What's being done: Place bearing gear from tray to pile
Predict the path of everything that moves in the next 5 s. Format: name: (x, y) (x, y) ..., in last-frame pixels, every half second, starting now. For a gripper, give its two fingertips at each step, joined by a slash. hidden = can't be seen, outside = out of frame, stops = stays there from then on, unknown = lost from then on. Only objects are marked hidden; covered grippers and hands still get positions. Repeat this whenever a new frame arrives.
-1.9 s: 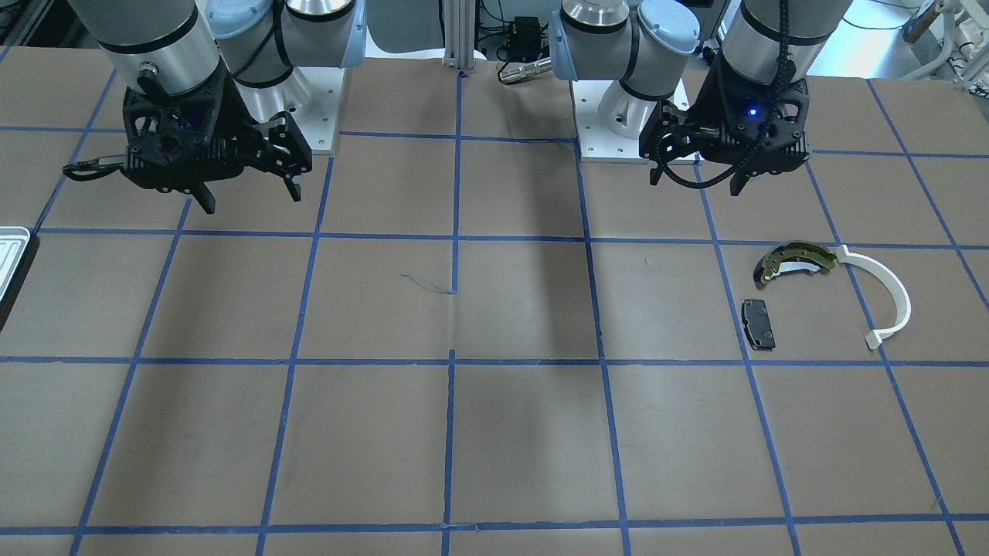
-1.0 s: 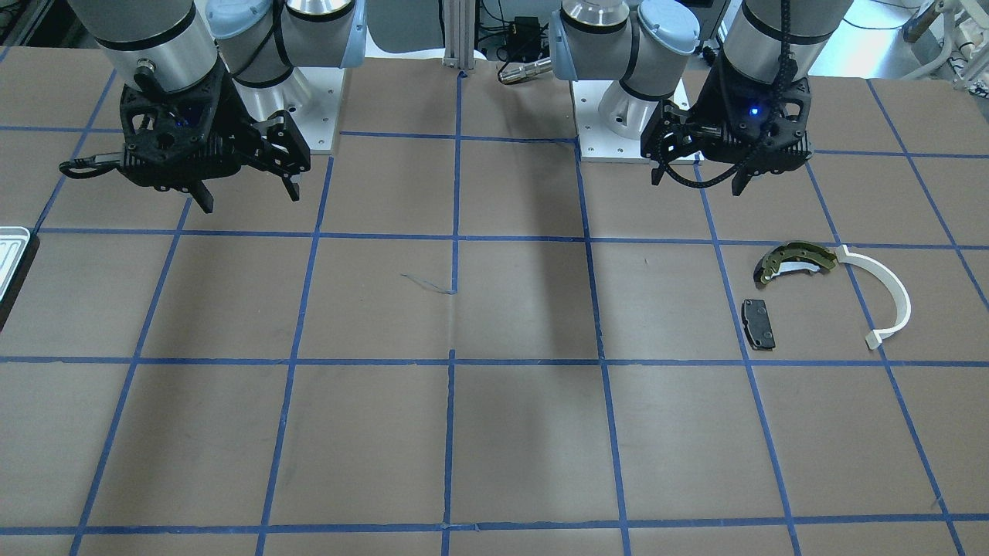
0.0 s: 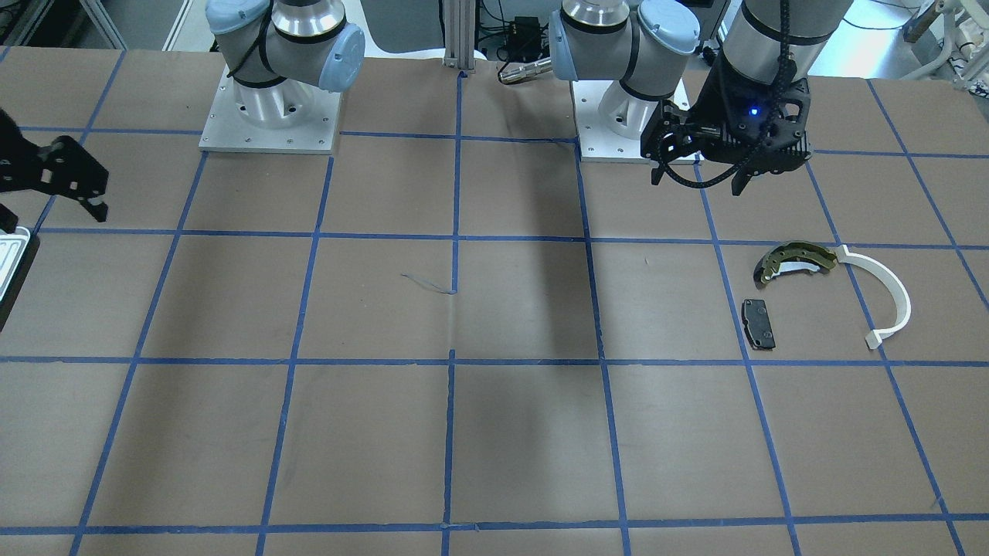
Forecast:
robot's right gripper: (100, 217)/(17, 226) outside outside outside outside outside outside outside (121, 328)/(111, 330) (342, 331)/(333, 331) (469, 316)/(462, 316)

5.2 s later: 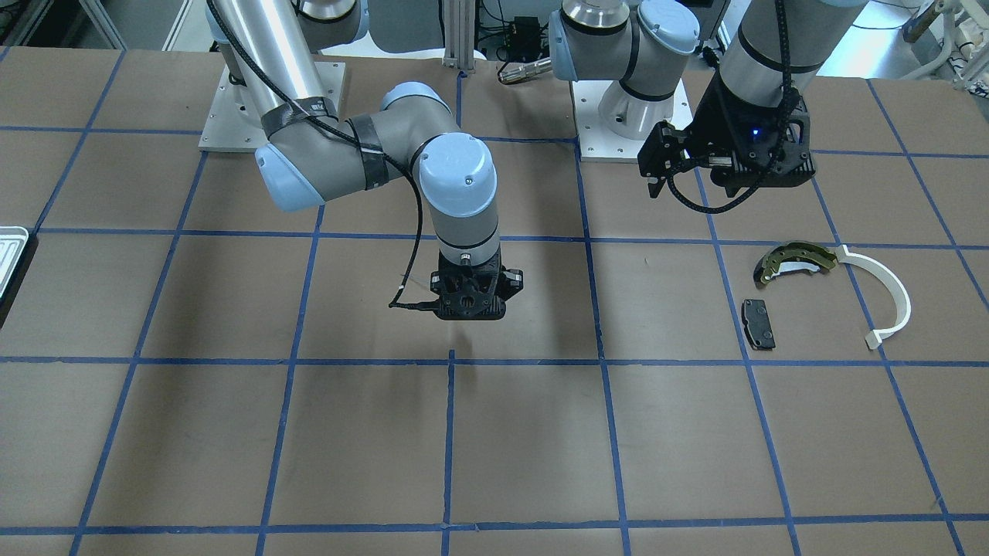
robot's left gripper: (723, 194)/(654, 194) (729, 197)/(660, 200) (678, 219)/(610, 221) (567, 272)/(503, 268) (516, 306)/(458, 299) (497, 327)/(443, 319) (490, 326)/(445, 319) (490, 325)/(449, 319) (481, 323)/(459, 320) (482, 322)/(468, 320) (564, 336)/(549, 335)
robot's right gripper: (483, 309)/(476, 309) (484, 315)/(447, 314) (364, 326)/(302, 323) (183, 310)/(116, 307) (25, 272)/outside outside outside outside outside stops

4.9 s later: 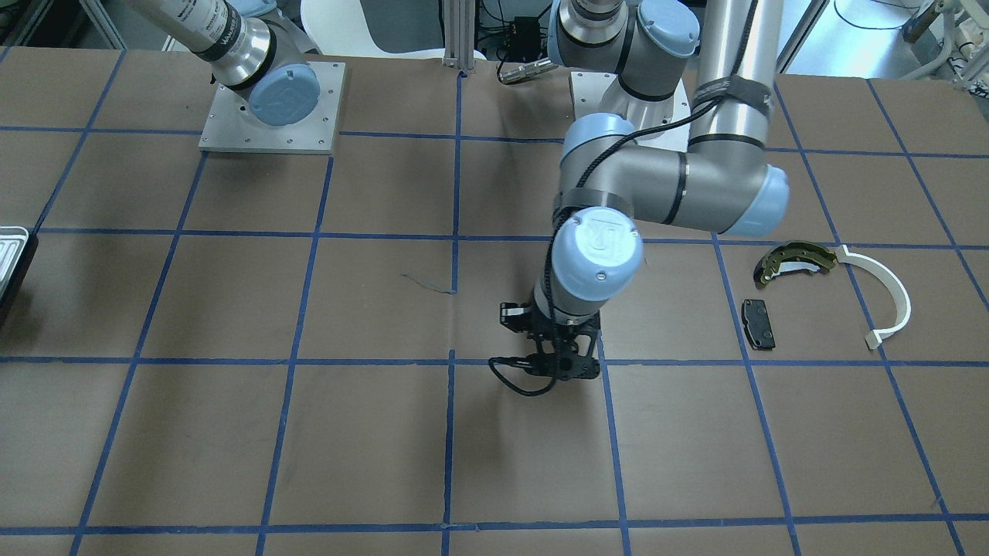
robot's left gripper: (548, 334)/(533, 333) (711, 342)/(695, 342) (824, 327)/(809, 326) (864, 308)/(851, 307) (844, 308)/(832, 308) (857, 307)/(824, 306) (875, 321)/(822, 316) (842, 323)/(784, 320) (752, 331)/(694, 330) (619, 324)/(560, 323) (524, 315)/(469, 313)
robot's right gripper: outside outside outside outside (105, 323)/(88, 323) (278, 314)/(262, 314) (431, 300)/(416, 301) (486, 299)/(469, 301) (470, 312)/(412, 319) (329, 298)/(258, 308) (282, 208)/(197, 219)

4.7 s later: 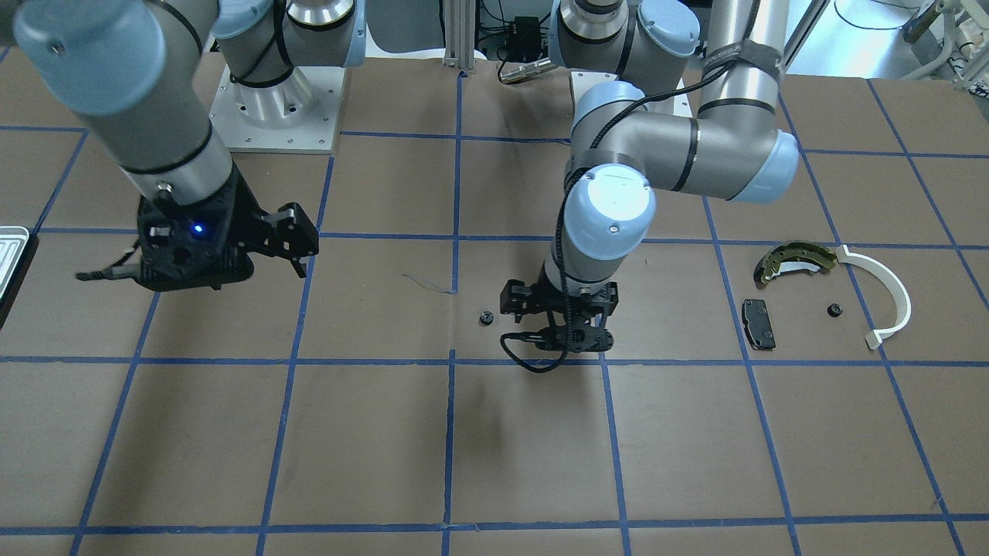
robot's left gripper: (579, 319)/(521, 317) (514, 316)/(460, 315) (507, 318)/(459, 316) (493, 319)/(467, 318) (494, 321)/(469, 320) (497, 324)/(483, 324) (605, 345)/(590, 345) (771, 344)/(757, 344) (828, 319)/(815, 319) (819, 308)/(808, 309) (826, 303)/(815, 304)
robot's right gripper: (301, 270)/(224, 280) (279, 195)/(196, 205) (269, 199)/(187, 208) (262, 199)/(181, 207) stops

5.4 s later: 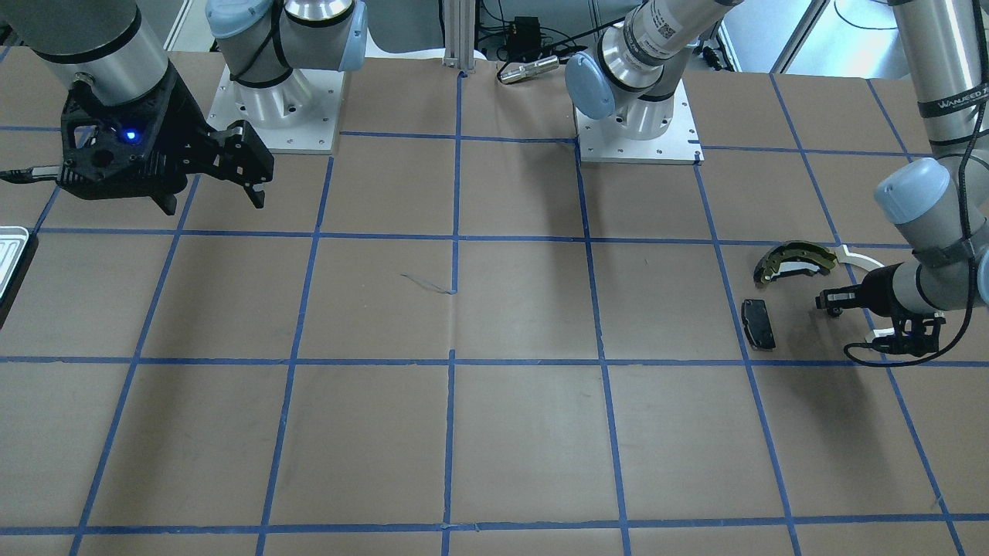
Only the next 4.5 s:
robot's left gripper: (828, 303)/(817, 303) (830, 306)/(818, 306) (840, 306)/(815, 307) (856, 313)/(819, 316) (809, 311)/(757, 317) (702, 264)/(631, 265) (669, 224)/(598, 223) (701, 217)/(630, 216) (699, 214)/(629, 213) (701, 207)/(632, 207)

